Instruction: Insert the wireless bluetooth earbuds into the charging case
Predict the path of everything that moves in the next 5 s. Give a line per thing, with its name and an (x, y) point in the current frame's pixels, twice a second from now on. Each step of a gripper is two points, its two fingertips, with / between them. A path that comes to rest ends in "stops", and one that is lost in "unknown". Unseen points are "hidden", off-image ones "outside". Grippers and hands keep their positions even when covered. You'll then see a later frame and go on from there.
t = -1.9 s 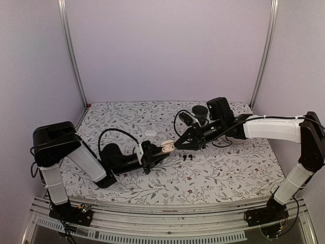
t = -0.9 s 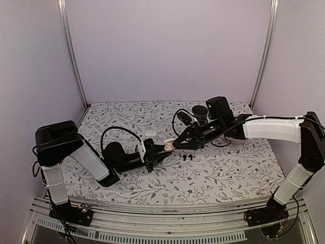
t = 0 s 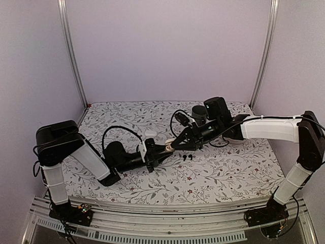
cream earbud charging case: (170, 145) (170, 146) (170, 149) (171, 151) (171, 154) (172, 156) (172, 155) (157, 146) (146, 139) (142, 138) (143, 138)
robot's left gripper: (170, 148)/(172, 153) (171, 149)/(172, 154) (171, 149)/(173, 154) (172, 154)/(173, 159) (172, 158)/(173, 162) (171, 158)/(173, 162) (171, 157)/(173, 161) (156, 150)/(158, 153) (144, 142)/(146, 145) stops
robot's right gripper: (172, 146)/(173, 148) (171, 149)/(172, 150) (171, 149)/(171, 151) (170, 152)/(172, 155) (171, 154)/(173, 157) (171, 151)/(174, 155) (172, 150)/(175, 153) (178, 137)/(183, 139) (173, 133)/(179, 134) (171, 127)/(177, 127) (174, 130)/(180, 130)

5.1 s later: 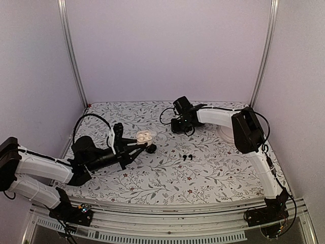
robot's right gripper: (173, 129)/(179, 129) (172, 128)/(177, 128) (172, 131)/(175, 130) (175, 147)/(177, 146) (178, 160)/(184, 158) (179, 159)/(185, 159) stops

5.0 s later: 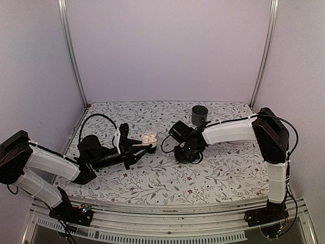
robot's right gripper: (180, 159)/(185, 159) (175, 161)/(181, 160) (175, 161)/(180, 160) (176, 163)/(180, 162) (176, 163)/(180, 162) (176, 162)/(179, 162) (174, 145)/(177, 145) (165, 130)/(166, 129) (158, 134)/(159, 133) stops

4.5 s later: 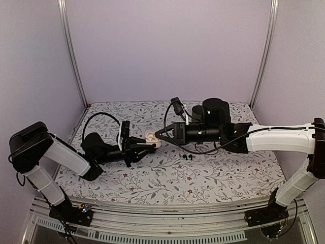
cream earbud charging case: (153, 140) (154, 139) (154, 138) (153, 137) (153, 136) (152, 136) (152, 136) (152, 135) stops
robot's left gripper: (153, 143)/(153, 147) (153, 141)/(154, 145) (154, 142)/(155, 146) (153, 139)/(154, 143) (152, 140)/(153, 144) (151, 140)/(152, 144) (151, 139)/(152, 143) (150, 139)/(152, 143) (151, 137)/(152, 141) stops

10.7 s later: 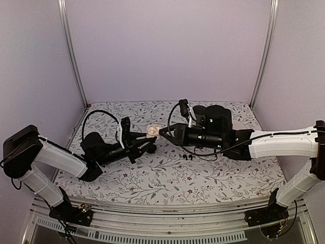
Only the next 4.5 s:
cream earbud charging case: (154, 132) (151, 126) (149, 123) (153, 132) (160, 143) (164, 159) (166, 161) (171, 163) stops
robot's left gripper: (152, 135)/(154, 138) (148, 126)/(150, 130) (148, 126)/(150, 130) (152, 133)/(153, 138) (157, 145)/(159, 150) (162, 161)/(163, 165) (163, 163)/(165, 168) (168, 165)/(170, 170) stops
robot's right gripper: (160, 133)/(163, 133) (163, 143)/(165, 143) (166, 147)/(169, 147) (169, 144)/(171, 143) (174, 150)/(176, 149) (177, 161)/(180, 160) (179, 163)/(181, 163) (180, 168)/(182, 169) stops

